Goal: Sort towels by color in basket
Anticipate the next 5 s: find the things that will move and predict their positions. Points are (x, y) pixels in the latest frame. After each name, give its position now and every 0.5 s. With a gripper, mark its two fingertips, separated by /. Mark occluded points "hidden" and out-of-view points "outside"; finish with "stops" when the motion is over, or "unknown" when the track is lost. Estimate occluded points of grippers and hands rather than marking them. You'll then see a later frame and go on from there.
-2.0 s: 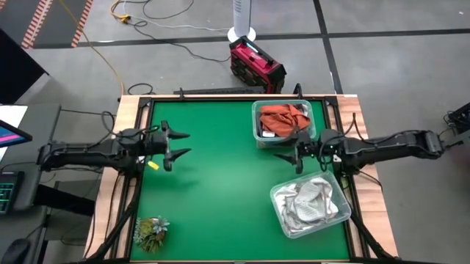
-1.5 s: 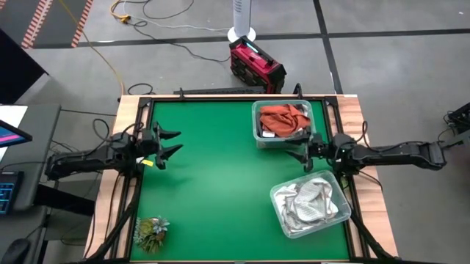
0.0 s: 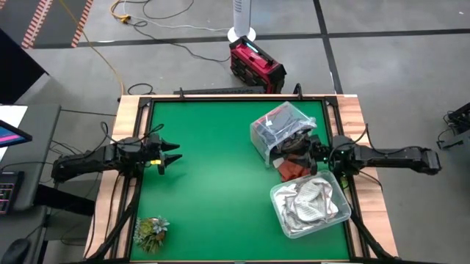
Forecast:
clear bin with dark towels: (282, 133) (282, 133) (282, 133) (282, 133) (282, 133) (282, 133) (281, 130) (285, 135) (289, 137) (289, 127) (289, 125)
robot's left gripper: (179, 147)/(181, 156) (179, 144)/(181, 152) (178, 141)/(181, 149) (177, 138)/(181, 146) (177, 135)/(181, 143) (177, 135)/(181, 144) (177, 137)/(181, 145) stops
robot's right gripper: (287, 159)/(286, 152) (287, 158)/(286, 152) (287, 156)/(286, 151) (286, 155)/(287, 150) (289, 157)/(288, 148) (287, 141)/(288, 128) (291, 133)/(289, 122) (294, 122)/(294, 119) (294, 118)/(294, 115) (296, 111)/(297, 99) (293, 145)/(293, 131)

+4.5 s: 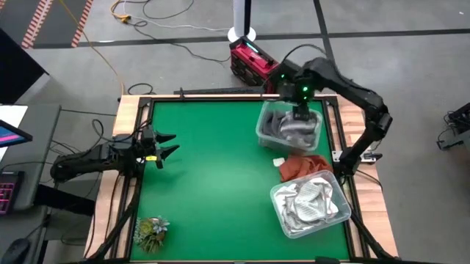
orange towel: (304, 168) (304, 168) (304, 168) (304, 168) (304, 168) (304, 168) (304, 168) (303, 167) (303, 167) (277, 148) (269, 117)
robot's left gripper: (176, 137)/(179, 145) (176, 138)/(179, 147) (176, 139)/(179, 148) (176, 139)/(179, 147) (177, 139)/(179, 148) (177, 139)/(179, 148) (180, 143)/(181, 154) (182, 146)/(182, 157) stops
robot's right gripper: (297, 113)/(297, 101) (293, 142)/(293, 128) (293, 162)/(294, 151) (304, 153)/(305, 146) (301, 148)/(303, 143) (296, 161)/(306, 158) (286, 169)/(299, 166) (280, 175)/(292, 172) (286, 177)/(286, 177) (258, 147)/(259, 147) (272, 93)/(272, 92)

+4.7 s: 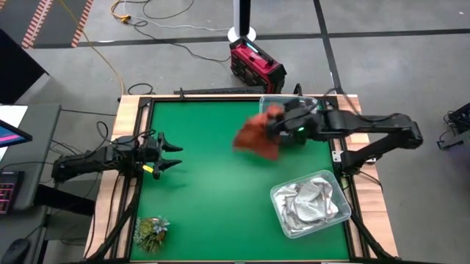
orange towel: (261, 133) (276, 103) (277, 111) (279, 117) (282, 118) (285, 118) (286, 116) stops
robot's left gripper: (182, 150)/(181, 161) (182, 150)/(181, 160) (182, 150)/(181, 160) (182, 150)/(181, 160) (182, 150)/(181, 160) (182, 150)/(182, 160) (182, 153)/(182, 162) (182, 152)/(182, 161) (182, 152)/(182, 161) (180, 145)/(179, 156) (179, 139)/(181, 151)
robot's right gripper: (268, 119)/(268, 118) (290, 83)/(290, 83) (287, 100)/(288, 99) (275, 118)/(275, 117) (288, 110)/(289, 109) (283, 126)/(284, 126) (279, 123)/(284, 121) (286, 108)/(297, 105) (311, 108)/(324, 105) (291, 123)/(298, 114) (291, 137)/(295, 128)

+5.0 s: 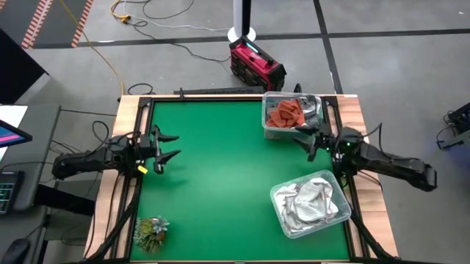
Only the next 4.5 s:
robot's right gripper: (291, 137)/(295, 128) (294, 142)/(295, 135) (299, 137)/(300, 132) (297, 140)/(298, 135) (296, 144)/(296, 140) stops

